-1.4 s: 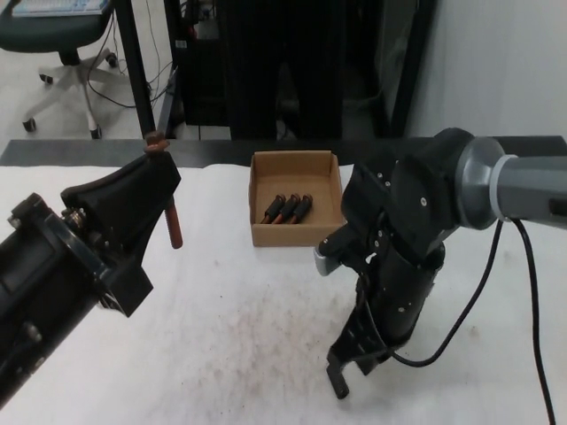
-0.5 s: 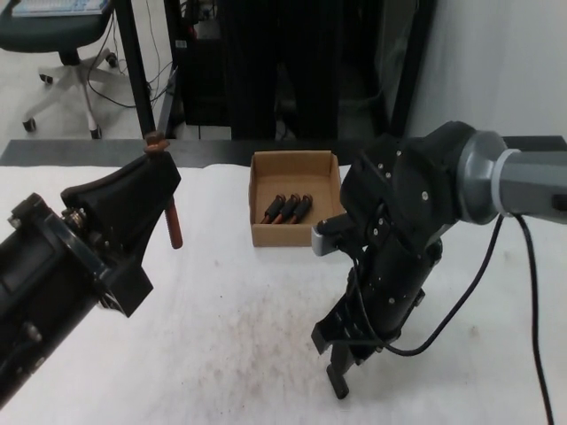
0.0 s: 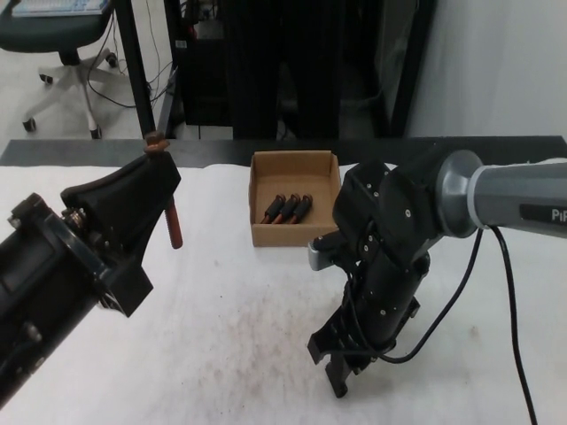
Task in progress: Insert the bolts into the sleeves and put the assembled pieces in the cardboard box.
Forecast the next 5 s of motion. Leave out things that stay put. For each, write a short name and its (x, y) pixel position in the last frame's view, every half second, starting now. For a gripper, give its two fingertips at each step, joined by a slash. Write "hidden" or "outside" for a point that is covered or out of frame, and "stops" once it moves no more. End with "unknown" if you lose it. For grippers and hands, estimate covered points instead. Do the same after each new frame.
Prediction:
rusty bolt: (166, 190) (168, 193) (171, 196) (173, 198) (173, 198) (173, 198) (173, 198) (214, 143) (266, 73) (293, 28) (296, 33)
black sleeve: (338, 382) (338, 382) (338, 382) (338, 382) (338, 382) (338, 382) (338, 379) (333, 330) (328, 268) (304, 180) (291, 148)
left gripper: (172, 174)/(159, 158) (174, 176)/(162, 161) (176, 179)/(164, 164) (178, 181)/(166, 166) (178, 181)/(166, 166) (178, 181)/(166, 166) (178, 181)/(166, 166) (221, 124)/(211, 110) (274, 53)/(267, 41) (303, 9)/(298, 0) (307, 15)/(302, 1)
right gripper: (338, 381)/(359, 370) (336, 387)/(357, 375) (335, 393)/(356, 379) (334, 397)/(353, 382) (333, 391)/(347, 380) (334, 392)/(347, 381) (335, 390)/(347, 379) (331, 340)/(340, 327) (326, 279)/(331, 263) (300, 190)/(304, 172) (285, 158)/(290, 139)

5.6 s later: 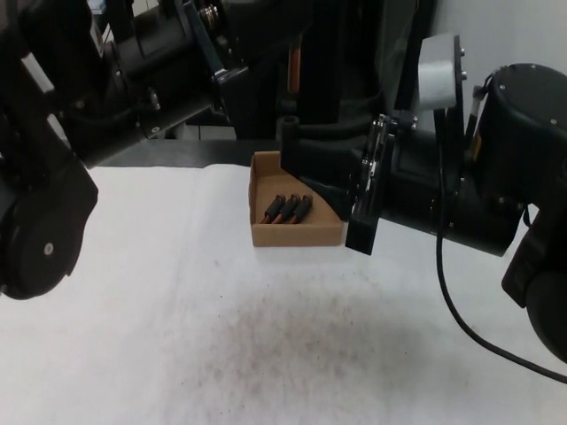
rusty bolt: (297, 35) (297, 43) (297, 52) (297, 61) (295, 100) (293, 139) (297, 158) (304, 172) (305, 183) (303, 194) (302, 200)
black sleeve: (290, 143) (291, 133) (293, 123) (294, 113) (293, 124) (293, 135) (297, 150) (303, 166) (305, 179) (304, 190) (304, 196)
left gripper: (308, 16)/(303, 2) (309, 26)/(303, 11) (309, 36)/(304, 20) (310, 46)/(304, 29) (275, 27)/(265, 16) (239, 7)/(226, 3) (209, 92)/(191, 80) (180, 202)/(158, 181) (169, 247)/(143, 221) (169, 248)/(142, 221) (134, 263)/(111, 240)
right gripper: (284, 154)/(289, 134) (286, 144)/(291, 123) (287, 133)/(292, 112) (288, 123)/(294, 102) (287, 134)/(293, 113) (286, 146)/(292, 124) (292, 157)/(299, 142) (299, 169)/(307, 161) (302, 171)/(314, 168) (303, 166)/(320, 168) (341, 194)/(355, 191)

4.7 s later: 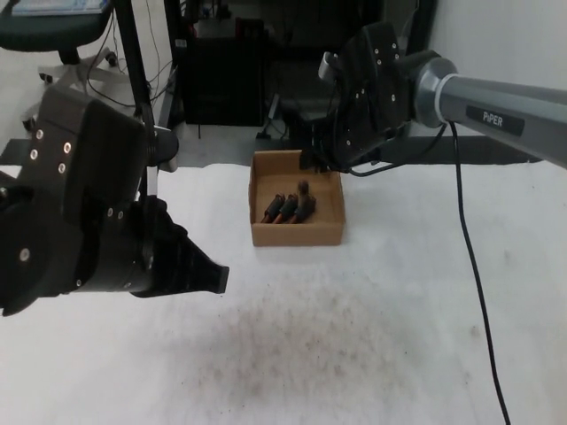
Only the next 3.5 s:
left gripper: (169, 248)/(141, 221) (110, 273)/(91, 253) (51, 298)/(42, 285) (45, 337)/(37, 324) (55, 374)/(47, 362) (63, 383)/(55, 370) (66, 399)/(59, 387) (68, 408)/(61, 397)
right gripper: (303, 165)/(322, 167) (367, 214)/(377, 208) (431, 264)/(431, 248) (499, 353)/(501, 338) (535, 378)/(539, 364) (533, 384)/(537, 370) (525, 400)/(530, 386) (521, 410)/(525, 396)

